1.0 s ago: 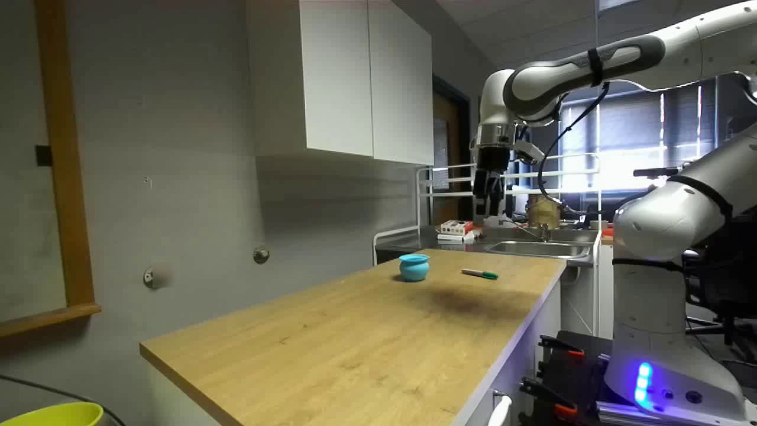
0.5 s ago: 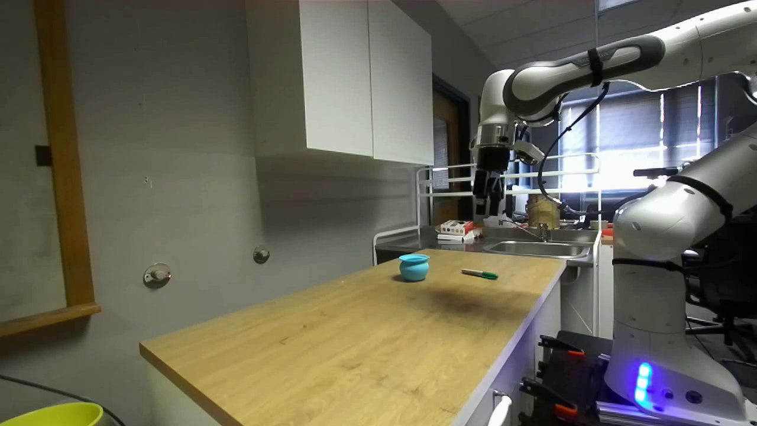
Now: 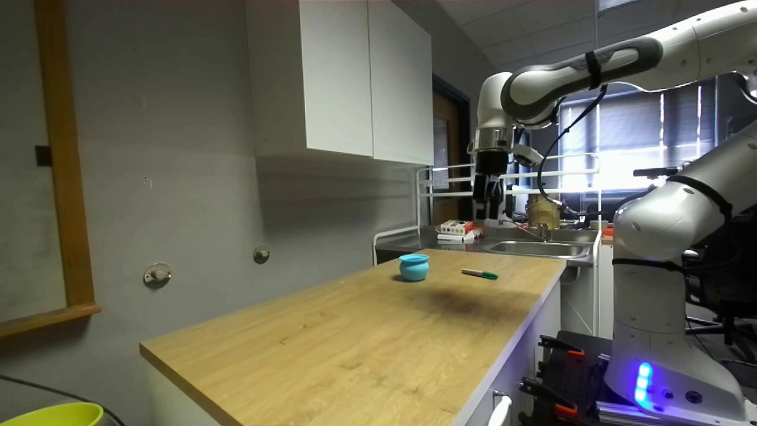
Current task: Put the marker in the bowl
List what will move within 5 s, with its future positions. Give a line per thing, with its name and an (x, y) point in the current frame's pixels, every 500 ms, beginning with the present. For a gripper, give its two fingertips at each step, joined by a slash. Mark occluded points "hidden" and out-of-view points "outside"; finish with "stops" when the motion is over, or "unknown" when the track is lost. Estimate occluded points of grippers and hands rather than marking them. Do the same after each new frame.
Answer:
green marker: (479, 273) (479, 273) (479, 273) (479, 273) (479, 273) (479, 273) (479, 273) (478, 273) (476, 271) (465, 254) (445, 226)
gripper: (492, 218)/(481, 219) (488, 234)/(474, 237) (484, 249)/(470, 252) (476, 253)/(463, 258) (483, 260)/(471, 265) (477, 268)/(465, 271) (478, 271)/(465, 275) (476, 275)/(469, 277) (473, 274)/(470, 274) (460, 255)/(458, 256) (441, 214)/(438, 215)

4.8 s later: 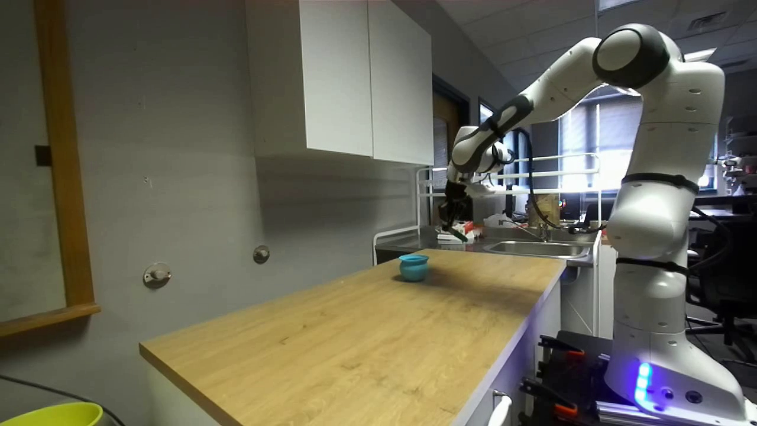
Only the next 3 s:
green marker: (453, 232) (432, 217) (418, 218) (415, 229) (414, 239) (412, 251) (409, 260)
gripper: (448, 229)/(445, 230) (429, 204)/(425, 205) (414, 211)/(410, 212) (410, 222)/(406, 223) (412, 224)/(408, 224) (410, 241)/(406, 241) (413, 244)/(402, 245)

